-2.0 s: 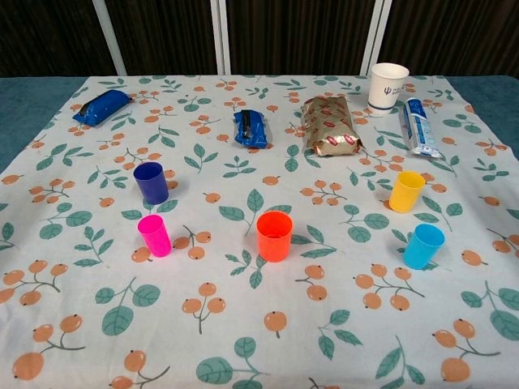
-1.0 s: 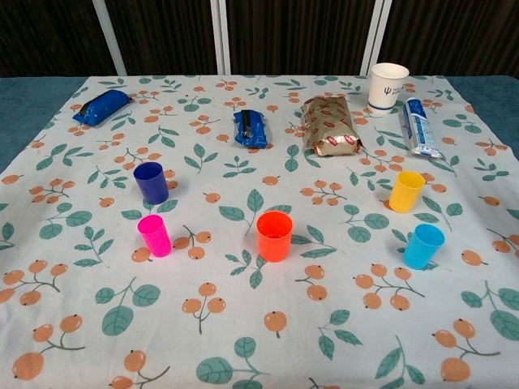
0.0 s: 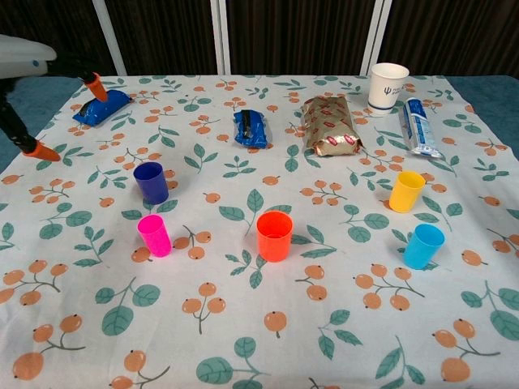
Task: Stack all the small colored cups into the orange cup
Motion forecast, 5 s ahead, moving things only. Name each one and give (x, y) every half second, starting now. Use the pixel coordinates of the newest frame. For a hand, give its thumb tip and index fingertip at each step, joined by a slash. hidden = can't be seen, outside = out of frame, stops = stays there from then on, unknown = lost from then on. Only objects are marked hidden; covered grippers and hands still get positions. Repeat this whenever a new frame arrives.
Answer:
dark blue cup: (152, 183) (152, 183) (152, 183) (154, 181) (156, 181) (171, 177) (209, 167) (250, 171) (270, 187) (272, 199) (275, 230)
left robot hand: (58, 158)/(105, 99) (107, 185)/(142, 137) (131, 187)/(155, 154) (140, 180)/(158, 158) (143, 180)/(159, 159) (158, 177)/(174, 155) (193, 166)/(212, 141) (234, 169)/(254, 143) (256, 185)/(276, 160) (258, 199)/(277, 173) (251, 214)/(279, 176)

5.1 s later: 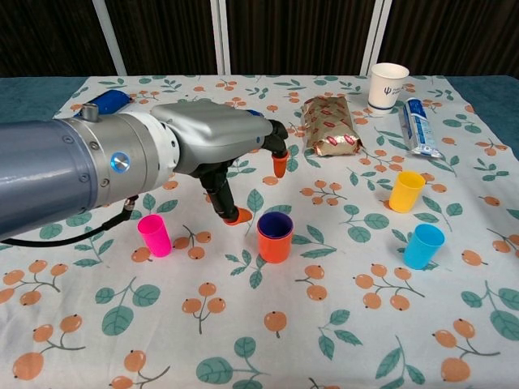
yellow cup: (406, 191) (406, 191) (406, 191) (406, 191) (406, 191) (406, 191) (406, 191) (405, 191) (398, 181) (377, 184) (343, 194)
left robot hand: (250, 216)/(280, 176) (193, 171)/(239, 88) outside outside outside outside outside outside outside outside outside
right robot hand: outside outside outside outside (445, 191)/(411, 136) (427, 198)/(403, 158) (416, 196)/(399, 168) (413, 191)/(399, 169) (406, 181)/(392, 158) (387, 186)/(370, 158) (352, 197)/(334, 168)

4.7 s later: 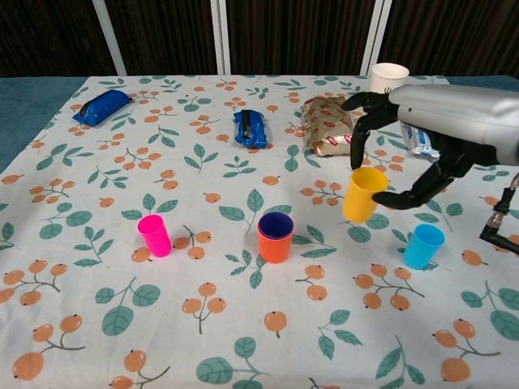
yellow cup: (365, 194) (323, 194) (291, 199) (278, 209) (275, 229) (275, 233) stops
right robot hand: (375, 197)/(356, 168) (332, 197)/(315, 168) (298, 202)/(283, 173) (284, 212)/(270, 183) (298, 218)/(271, 168) (352, 216)/(323, 170) (386, 228)/(358, 189) (409, 242)/(382, 206) (423, 248)/(398, 215) (434, 251)/(411, 222) (438, 254)/(420, 227)

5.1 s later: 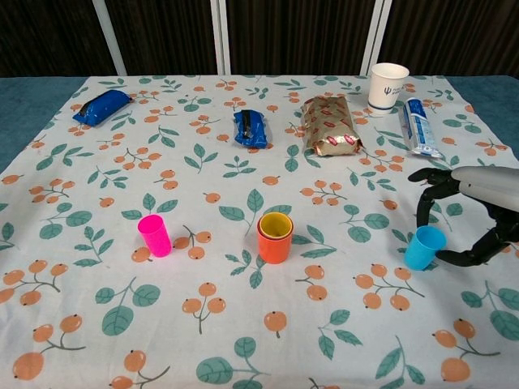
dark blue cup: (275, 234) (275, 234) (275, 234) (275, 234) (275, 235) (279, 236) (294, 238) stops
yellow cup: (275, 233) (275, 233) (275, 233) (275, 233) (275, 234) (280, 235) (294, 237) stops
light blue cup: (425, 248) (411, 236) (361, 203) (319, 204) (292, 210) (291, 216) (294, 235) stops
orange cup: (275, 237) (275, 237) (275, 237) (275, 237) (275, 238) (279, 239) (294, 241) stops
left robot hand: outside outside outside outside outside outside outside outside outside (35, 224)/(107, 134) (119, 263)/(184, 183)
right robot hand: (438, 254)/(422, 227) (424, 242)/(408, 215) (374, 205)/(358, 179) (332, 206)/(314, 178) (305, 213)/(288, 185) (303, 217)/(283, 185) (333, 224)/(296, 169) (447, 198)/(408, 129) outside outside outside

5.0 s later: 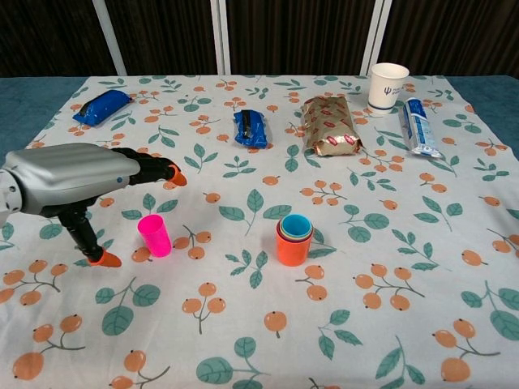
pink cup: (155, 236) (155, 236) (155, 236) (157, 235) (158, 237) (159, 236) (161, 231) (202, 183) (259, 184) (280, 199) (289, 209)
left robot hand: (119, 263)/(184, 183) (139, 250)/(174, 207) (141, 240)/(163, 211) (144, 237)/(165, 209) (147, 245)/(166, 218) (149, 247)/(167, 222) (152, 239)/(169, 217) (192, 192)/(208, 167) (249, 192)/(266, 165) (271, 207)/(288, 179) (280, 217)/(298, 189)

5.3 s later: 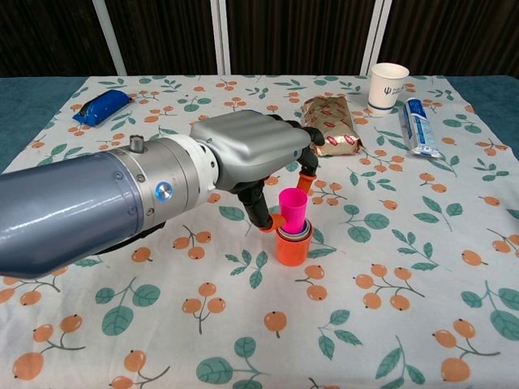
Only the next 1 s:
pink cup: (293, 211) (294, 234) (294, 234)
left robot hand: (284, 220)/(302, 191) (267, 232)/(319, 159) (144, 168)/(193, 67)

